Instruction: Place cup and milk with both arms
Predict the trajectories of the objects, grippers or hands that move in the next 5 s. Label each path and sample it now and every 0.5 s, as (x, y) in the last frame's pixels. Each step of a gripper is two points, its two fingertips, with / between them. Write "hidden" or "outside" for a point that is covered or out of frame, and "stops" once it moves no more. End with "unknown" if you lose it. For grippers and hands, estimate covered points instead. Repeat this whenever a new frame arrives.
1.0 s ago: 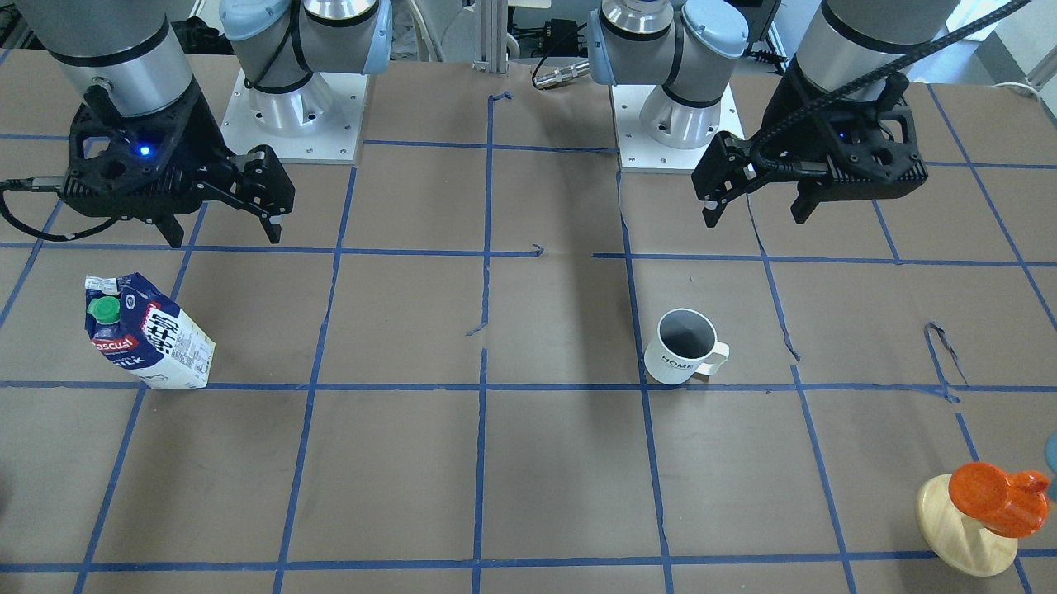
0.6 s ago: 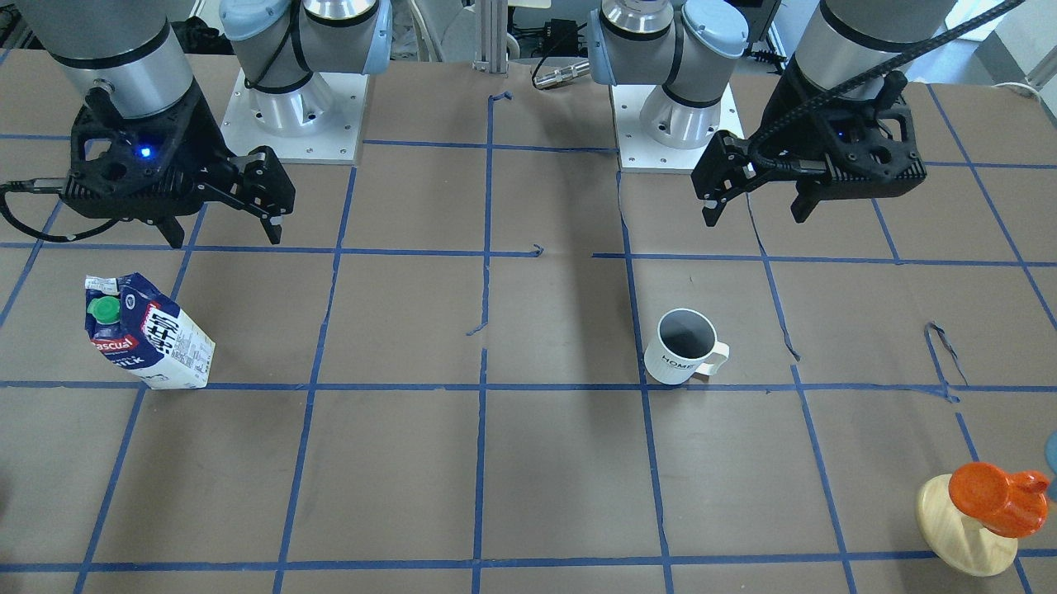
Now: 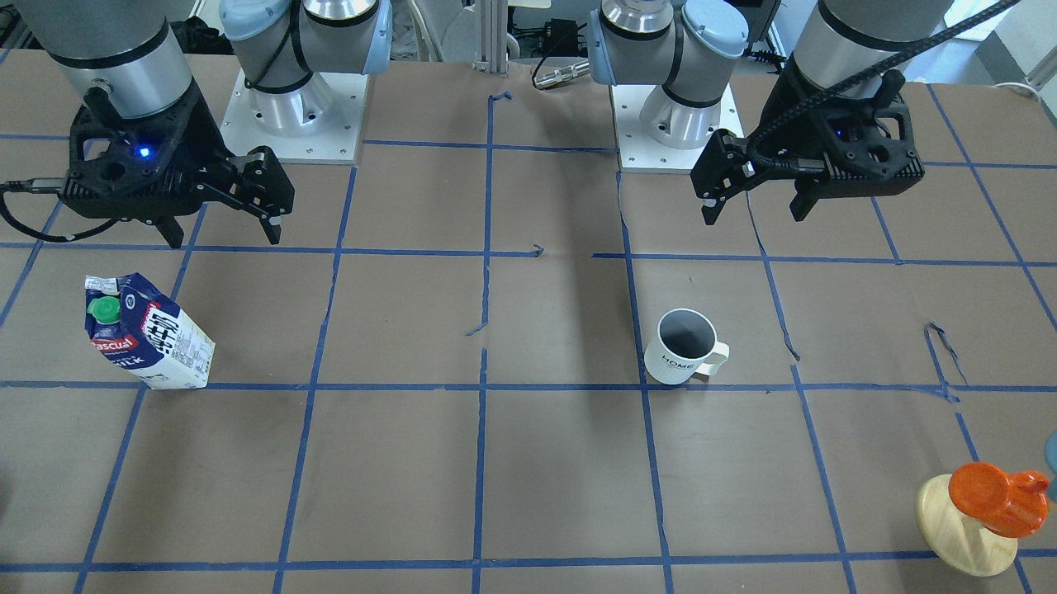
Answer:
white mug: (684, 346) (684, 346) (684, 346) (684, 346) (684, 346) (680, 347) (637, 351) (589, 352) (537, 350) (487, 348) (486, 350)
blue and white milk carton: (149, 333) (149, 333) (149, 333) (149, 333) (149, 333) (149, 333) (149, 333) (149, 333) (149, 333) (150, 333) (203, 332)
robot's left gripper: (790, 215)/(710, 219) (788, 220)/(708, 225) (762, 263)/(689, 269) (715, 327)/(650, 329) (690, 339)/(638, 339) (662, 342)/(651, 342) (631, 344)/(628, 344) (527, 321)/(524, 321) (468, 331)/(465, 331) (453, 338)/(449, 338) (491, 339)/(435, 342)
robot's right gripper: (272, 238)/(184, 241) (271, 237)/(183, 241) (273, 237)/(185, 240) (241, 244)/(153, 244) (142, 263)/(56, 261) (113, 290)/(37, 287) (135, 304)/(61, 305) (153, 303)/(81, 308) (150, 310)/(87, 316) (148, 312)/(98, 319) (136, 314)/(112, 318)

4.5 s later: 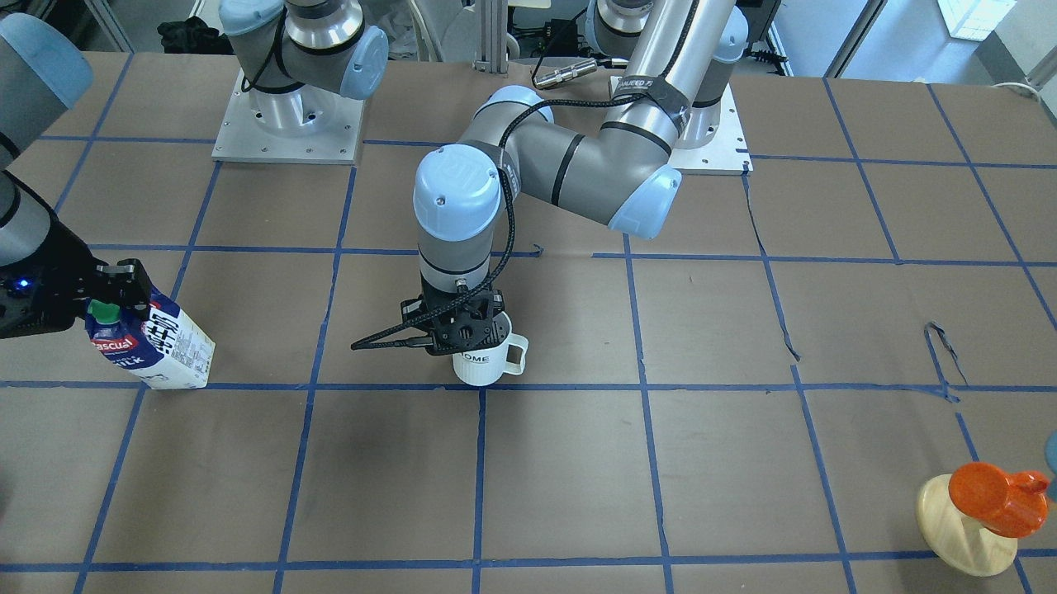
blue and white milk carton: (149, 333) (201, 332) (254, 330) (334, 333) (387, 339) (403, 346) (416, 351) stops
robot's left gripper: (453, 338)/(449, 338) (489, 339)/(435, 342) (574, 292)/(498, 288) (652, 216)/(573, 214) (703, 197)/(626, 195) (721, 205)/(644, 201) (725, 213)/(646, 210) stops
robot's right gripper: (148, 312)/(97, 319) (136, 314)/(112, 318) (211, 303)/(188, 309) (347, 297)/(325, 303) (392, 308)/(370, 310) (413, 327)/(392, 328) (415, 329)/(395, 329) (424, 326)/(396, 326) (441, 318)/(375, 320) (346, 310)/(258, 311) (258, 265)/(160, 264)

